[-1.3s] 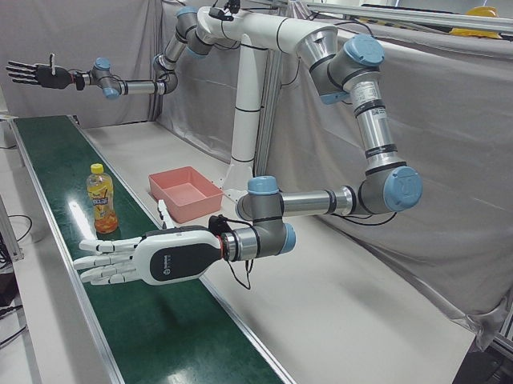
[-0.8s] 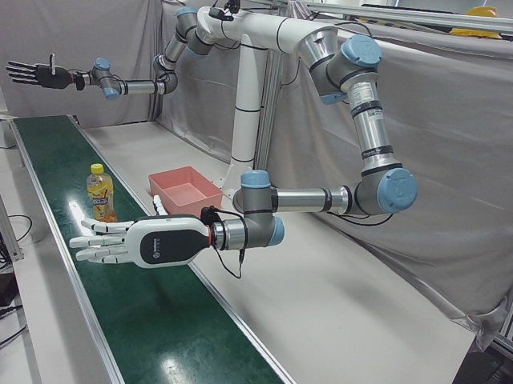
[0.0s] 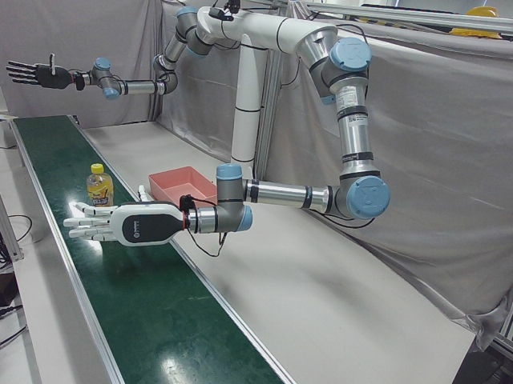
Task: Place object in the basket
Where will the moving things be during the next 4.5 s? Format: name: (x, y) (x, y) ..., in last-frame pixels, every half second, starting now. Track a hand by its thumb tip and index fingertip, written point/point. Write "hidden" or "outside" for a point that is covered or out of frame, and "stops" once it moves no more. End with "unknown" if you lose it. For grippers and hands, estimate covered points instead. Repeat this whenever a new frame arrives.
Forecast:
iced tea bottle with yellow cap: (102, 201) (102, 201) (102, 201) (102, 201) (103, 200) (109, 192) (121, 173) (149, 157) (168, 162) (184, 171)
right robot hand: (141, 186)/(76, 205) (135, 182)/(74, 199) (129, 178)/(71, 194) (122, 173)/(68, 188) (115, 177)/(80, 185) (114, 174)/(92, 176) (126, 158)/(105, 159) (154, 144)/(136, 145) (172, 150)/(156, 152) (188, 158)/(172, 162)

